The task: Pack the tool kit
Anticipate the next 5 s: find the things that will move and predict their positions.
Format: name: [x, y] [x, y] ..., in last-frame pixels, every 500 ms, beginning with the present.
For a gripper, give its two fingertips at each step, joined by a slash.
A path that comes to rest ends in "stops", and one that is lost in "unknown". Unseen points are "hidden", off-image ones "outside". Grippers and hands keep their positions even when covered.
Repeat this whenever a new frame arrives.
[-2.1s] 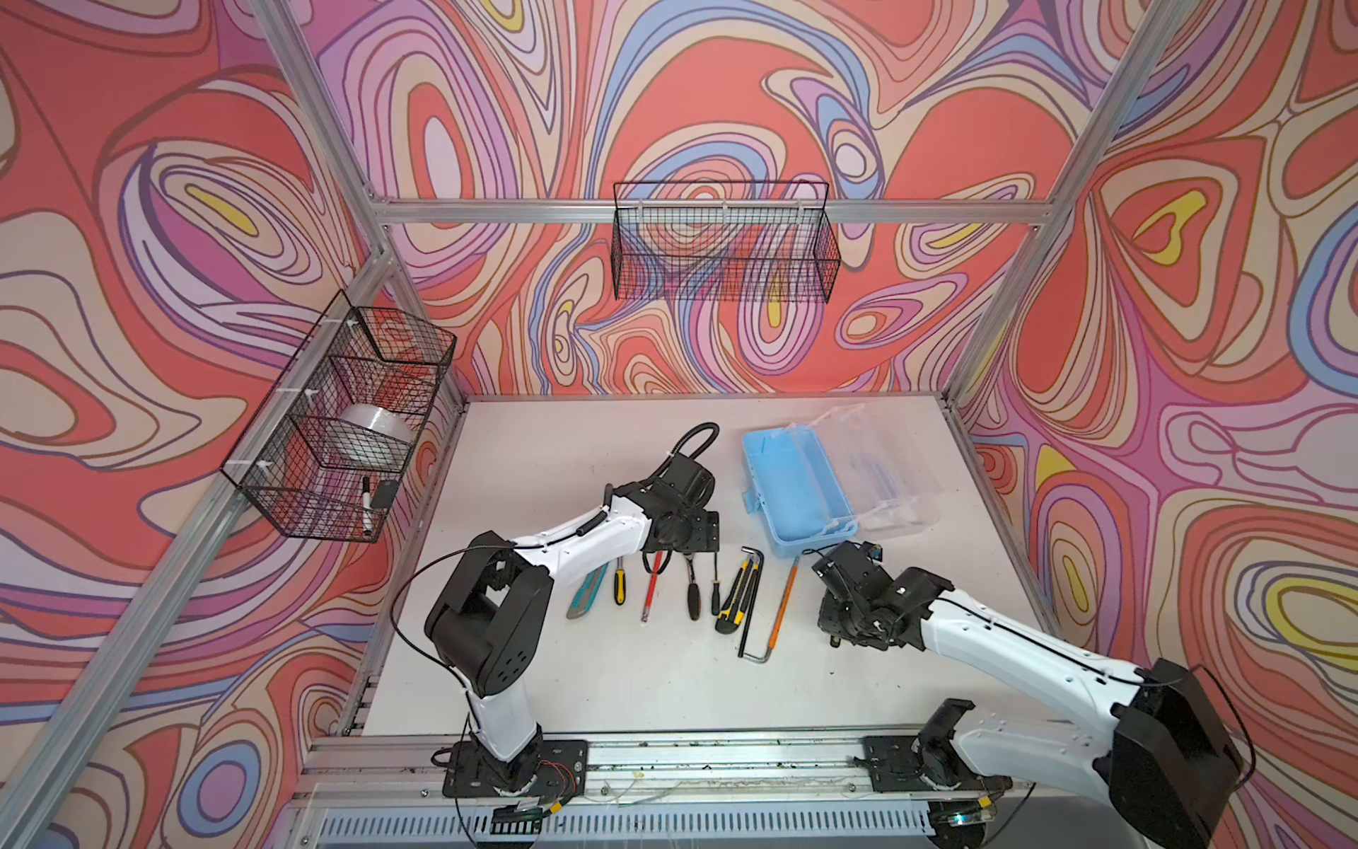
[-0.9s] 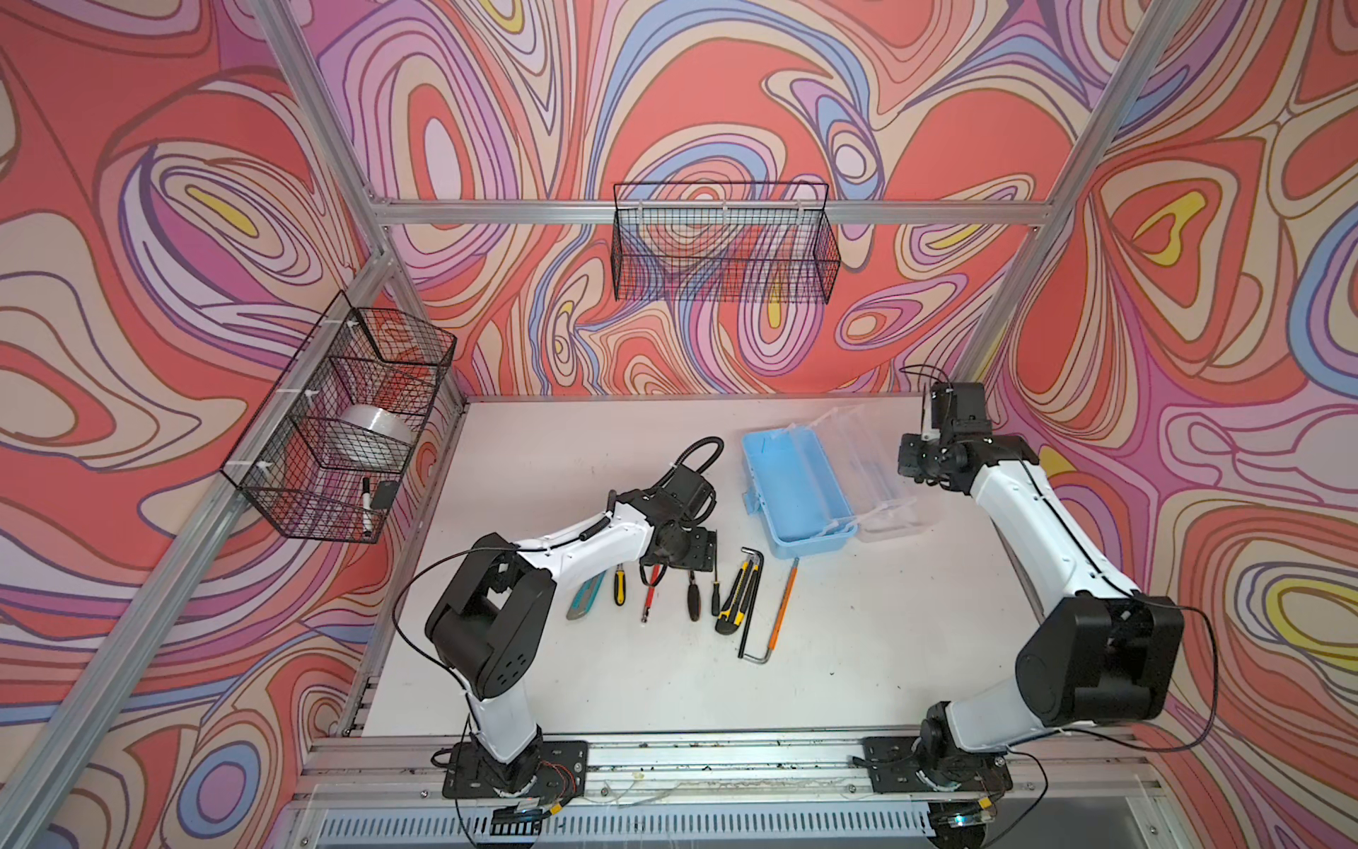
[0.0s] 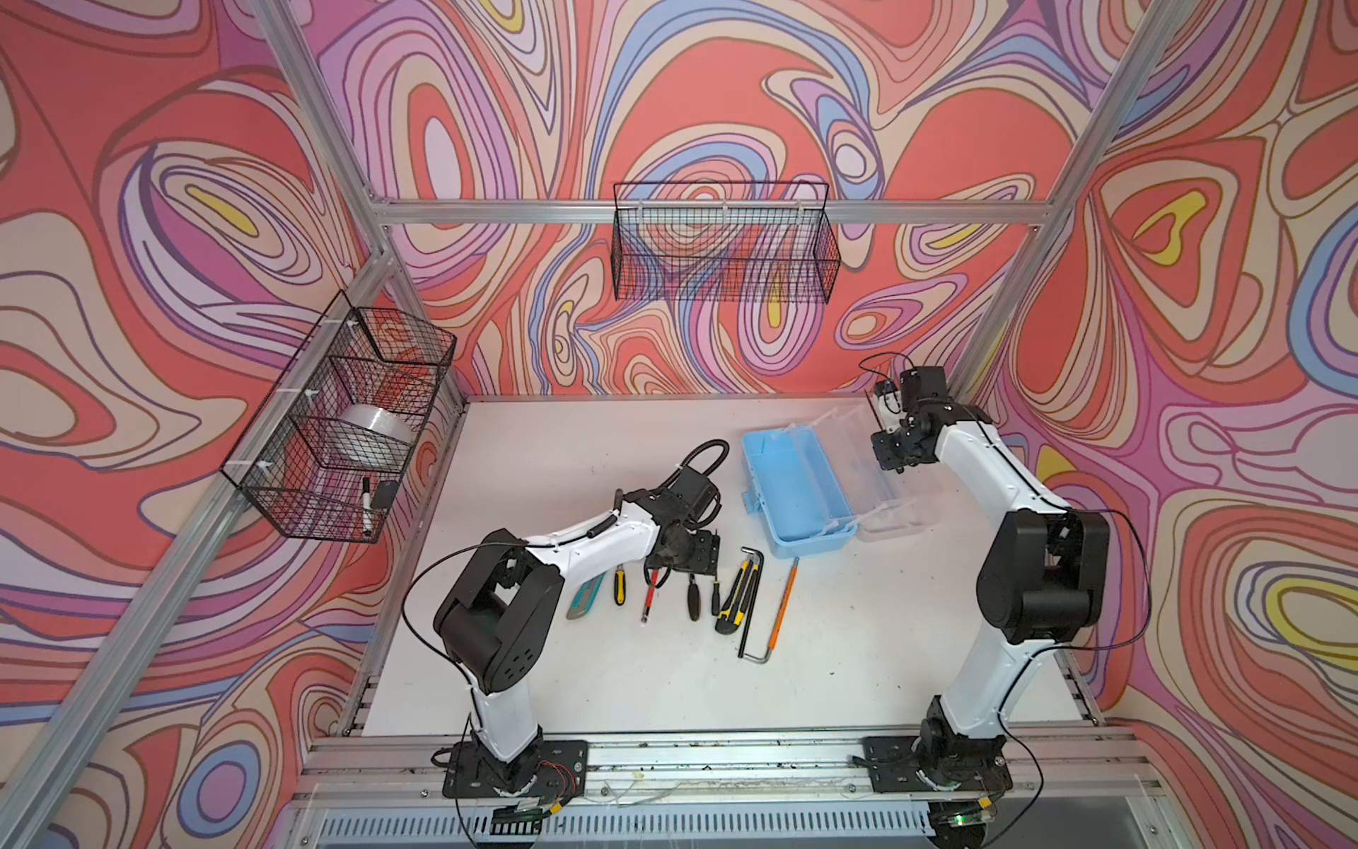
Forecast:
slim screwdriver with black and yellow handle: [715, 579] [715, 579] [715, 579] [715, 579] [715, 579] [715, 579] [715, 579] [713, 580] [714, 580] [732, 561] [758, 538]
robot's left gripper: [673, 560]/[712, 564] [674, 559]/[713, 563] [674, 560]/[713, 564] [680, 563]/[716, 568] [693, 571]/[724, 575] [707, 579]/[728, 583] [714, 587]/[723, 589] [711, 592]/[719, 593] [714, 591]/[717, 591] [733, 563]/[737, 564] [761, 546]/[764, 546]
robot's right gripper: [889, 453]/[893, 452] [893, 460]/[897, 459] [891, 469]/[902, 467] [889, 469]/[908, 466] [889, 450]/[911, 451] [884, 452]/[907, 455] [886, 450]/[908, 453] [886, 450]/[909, 453] [882, 443]/[902, 447] [825, 475]/[840, 481] [775, 498]/[785, 503]

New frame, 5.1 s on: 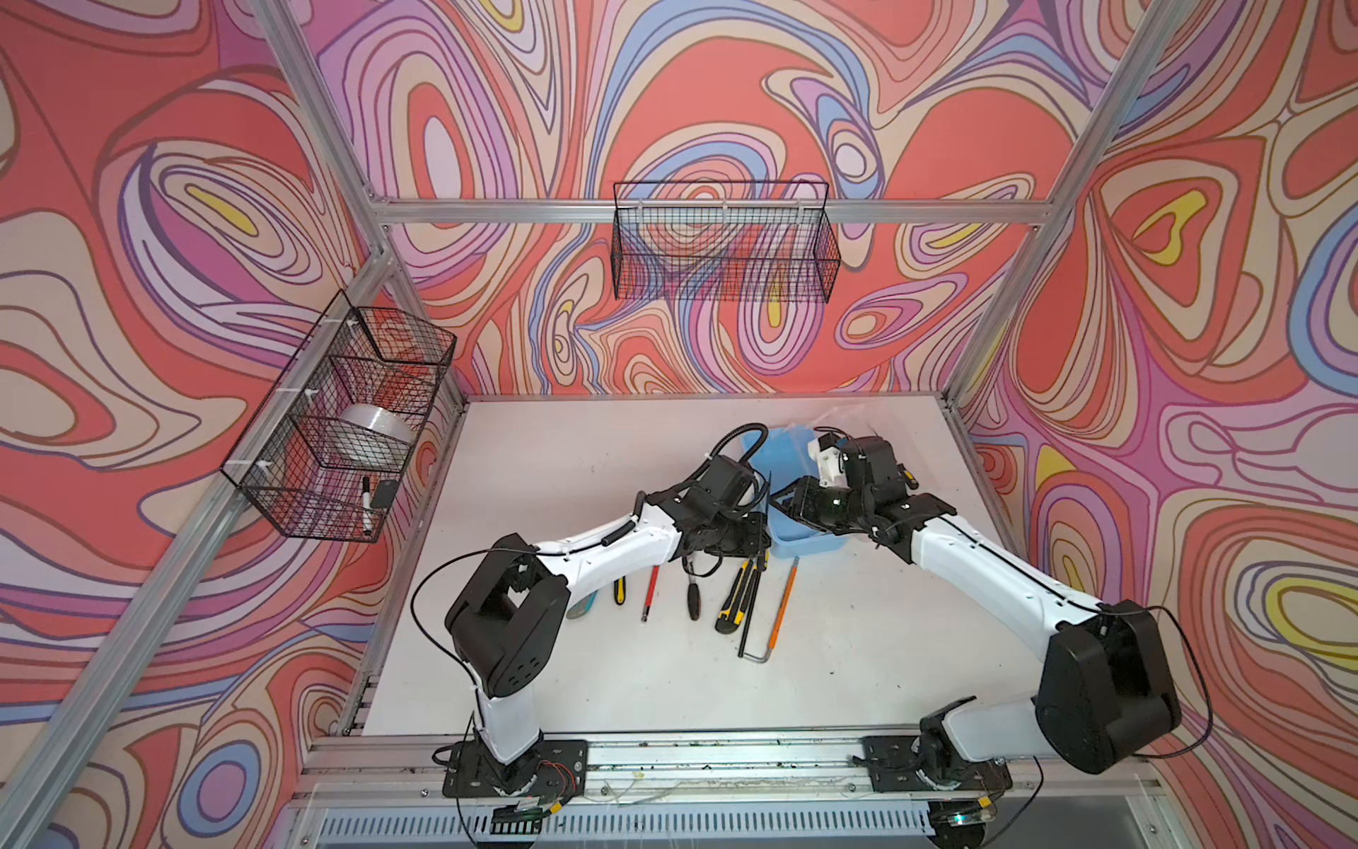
slim screwdriver with black and yellow handle: [762, 535] [774, 525] [780, 520] [810, 500] [884, 439] [901, 443] [907, 451] [906, 456] [906, 456] hidden [906, 456]
robot's left gripper: [764, 544]/[767, 544] [775, 543]/[778, 543] [781, 539]/[784, 539] [728, 539]/[772, 535] [704, 545]/[751, 543] [701, 551]/[748, 550] [701, 552]/[748, 551] [701, 552]/[748, 551] [700, 554]/[746, 553] [691, 551]/[740, 548] [672, 559]/[719, 555]
robot's right gripper: [771, 499]/[781, 504] [768, 503]/[775, 506] [772, 506]/[772, 506] [798, 491]/[798, 491] [881, 427]/[881, 427] [900, 434]/[900, 434] [904, 439]/[904, 439] [894, 443]/[913, 437] [886, 450]/[924, 449] [841, 479]/[884, 487] [791, 501]/[832, 510]

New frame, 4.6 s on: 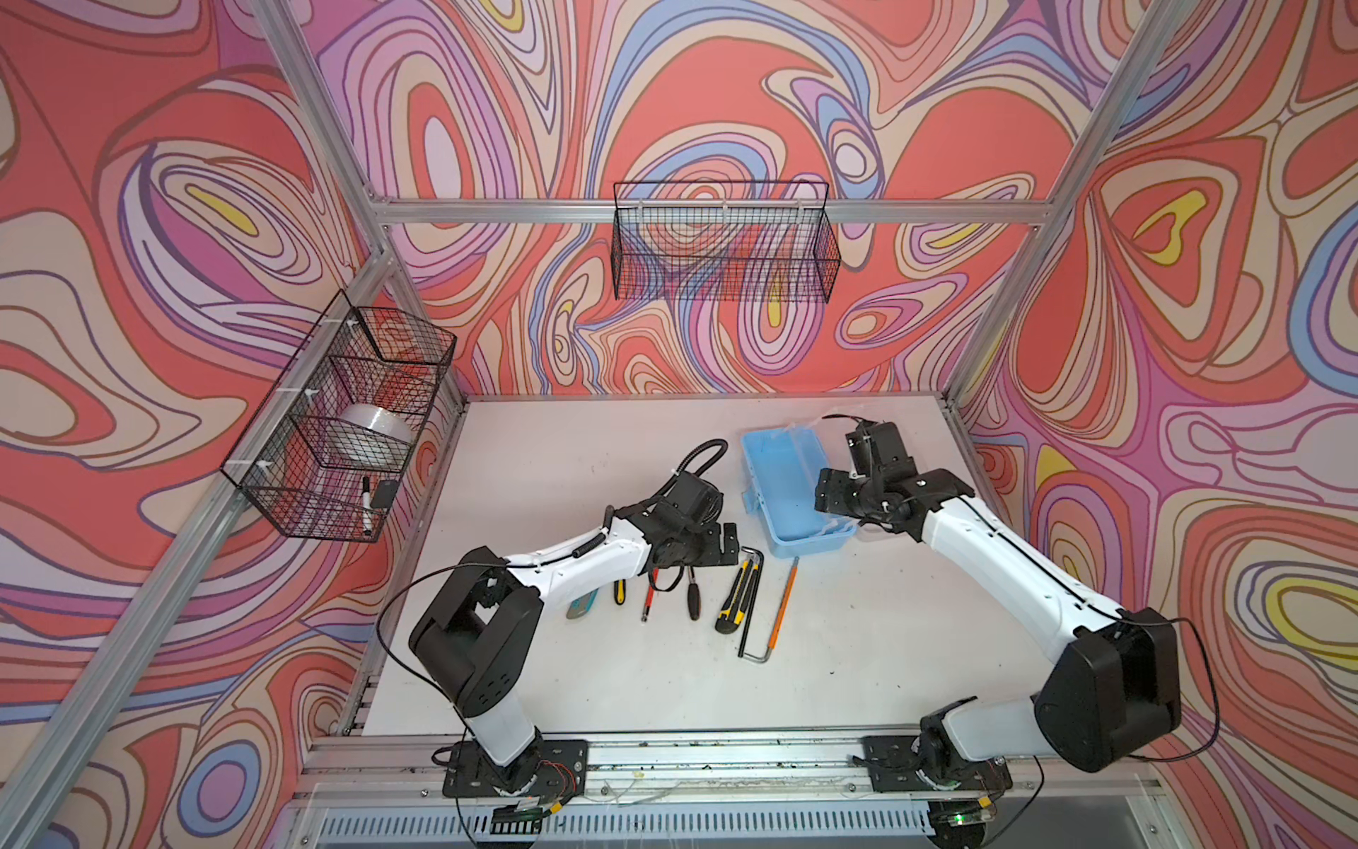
black-handled ratchet wrench: [692, 582] [692, 582] [692, 582] [692, 582] [692, 582] [696, 582] [704, 577] [716, 556] [730, 526] [819, 476] [873, 459]
robot's left gripper: [686, 551]/[736, 548] [672, 561]/[716, 558] [652, 566]/[695, 561] [608, 570]/[652, 559] [586, 583]/[630, 570] [583, 583]/[628, 571] [584, 584]/[628, 572] [590, 586]/[632, 575] [594, 586]/[634, 575] [602, 580]/[641, 571] [604, 579]/[643, 571]
robot's right gripper: [819, 490]/[861, 498] [792, 500]/[832, 510] [785, 507]/[820, 515] [715, 539]/[747, 541] [684, 570]/[708, 568] [687, 568]/[699, 566] [700, 563]/[702, 563] [700, 560]/[703, 560] [720, 507]/[723, 507] [811, 456]/[814, 456] [871, 438]/[874, 437]

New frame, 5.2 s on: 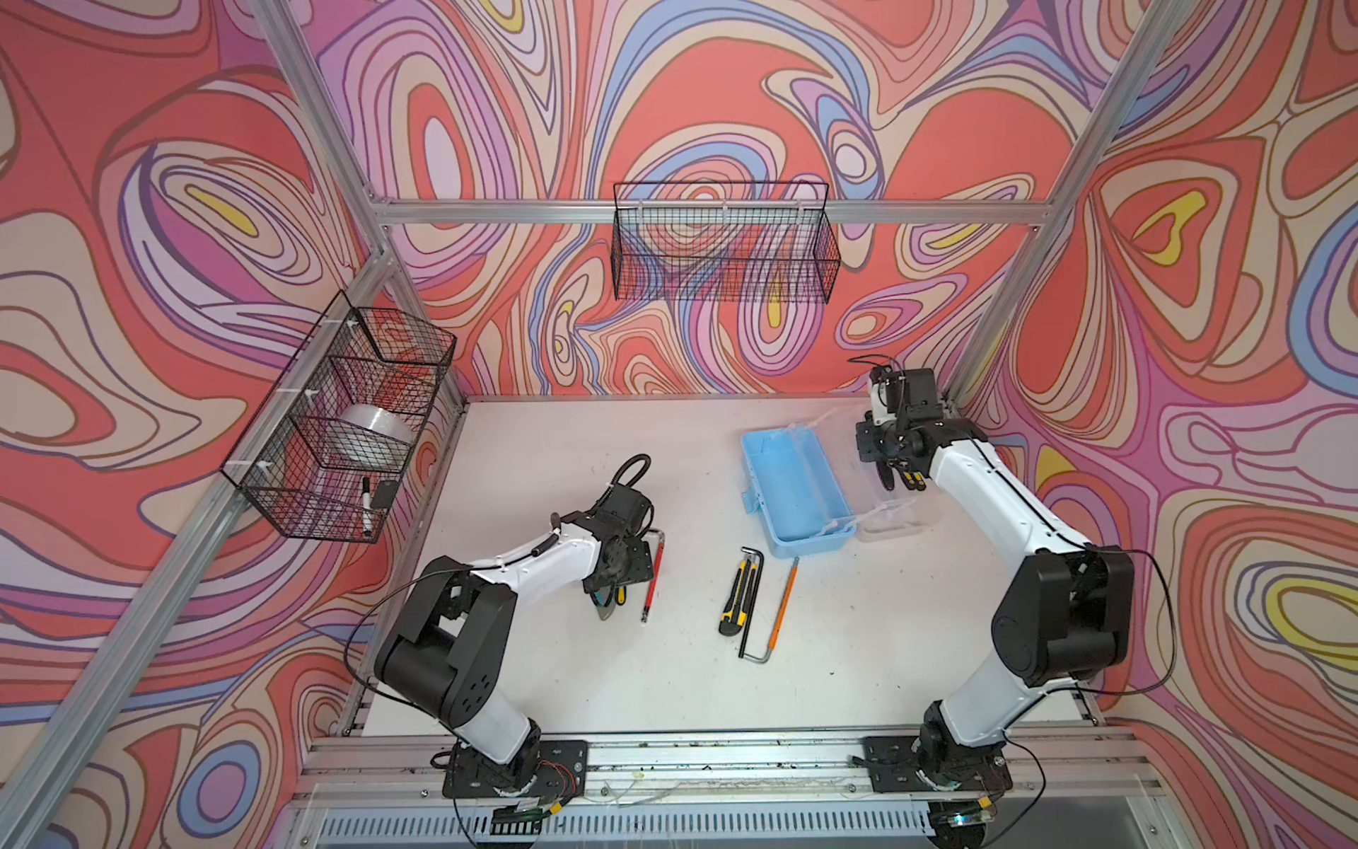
ratchet with yellow and black handle: [620, 573] [620, 573] [620, 573] [620, 573] [620, 573] [626, 573] [632, 573] [641, 575] [642, 580] stops
robot's left gripper: [604, 579]/[643, 571] [605, 579]/[644, 571] [605, 579]/[644, 571] [611, 573]/[647, 566] [613, 570]/[645, 564] [618, 570]/[636, 567] [632, 564]/[633, 563] [640, 565]/[641, 565] [642, 577]/[648, 576] [621, 573]/[648, 569] [589, 594]/[608, 588]
robot's right gripper: [873, 436]/[876, 435] [860, 442]/[863, 442] [857, 450]/[861, 449] [848, 452]/[866, 450] [850, 446]/[876, 444] [857, 436]/[885, 436] [859, 442]/[887, 443] [826, 461]/[849, 464] [739, 500]/[761, 503] [678, 532]/[699, 533] [639, 554]/[657, 554]

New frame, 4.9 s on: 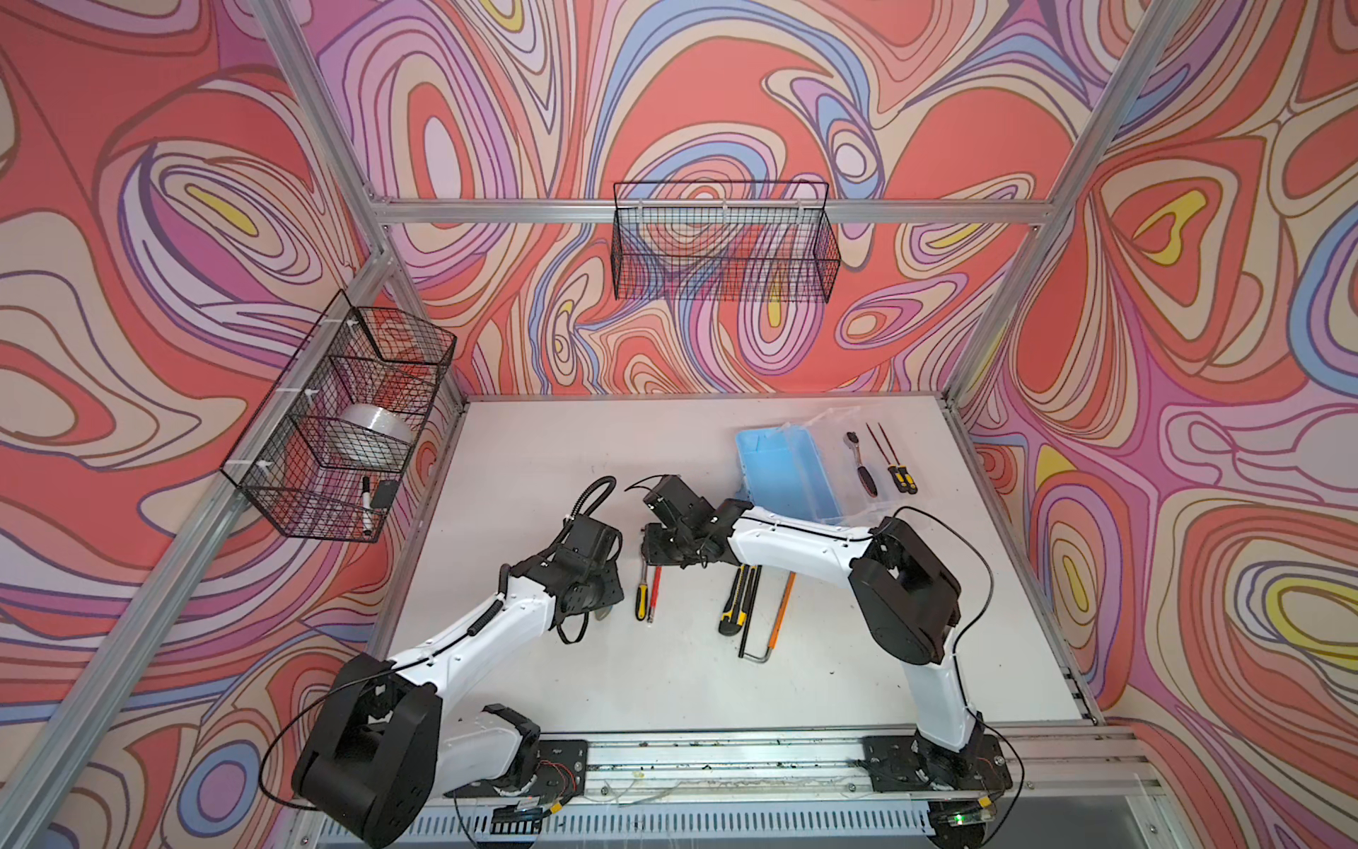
ratchet with yellow and black handle: [643, 588] [643, 588] [649, 586] [656, 584] [654, 580] [687, 551] [757, 510] [835, 481] [876, 467] stops
robot's left gripper: [592, 591]/[611, 586] [581, 597]/[602, 590] [579, 596]/[601, 589] [574, 597]/[598, 589] [575, 598]/[598, 590] [581, 597]/[603, 590] [592, 597]/[621, 587] [619, 578]/[655, 569] stops
robot's right gripper: [643, 549]/[662, 549] [635, 569]/[650, 568] [641, 566]/[651, 565] [649, 566]/[652, 566] [649, 569]/[651, 568] [660, 535]/[663, 534] [763, 465]/[766, 464] [865, 438]/[867, 438] [870, 449]/[872, 449] [868, 452]/[871, 452] [861, 440]/[884, 439]

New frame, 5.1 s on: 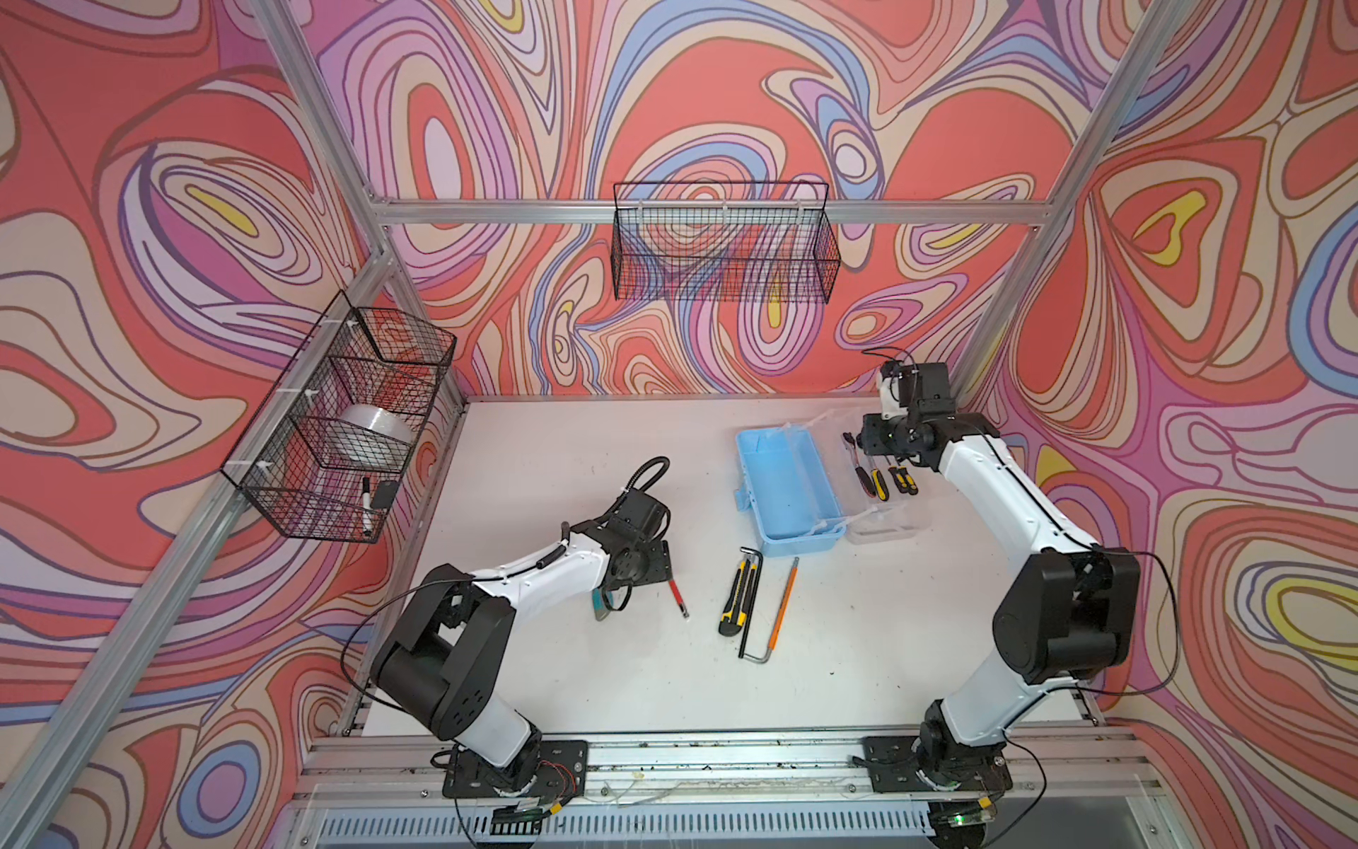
robot's left gripper: [629, 573]/[664, 566] [640, 569]/[676, 564] [642, 571]/[677, 566] [642, 572]/[677, 567] [636, 572]/[674, 566] [613, 578]/[657, 569] [580, 586]/[632, 572] stops
robot's right gripper: [863, 434]/[888, 433] [872, 455]/[901, 458] [858, 484]/[888, 491] [806, 534]/[831, 542] [733, 579]/[761, 582] [720, 591]/[748, 593] [715, 592]/[743, 593] [704, 588]/[731, 587] stops

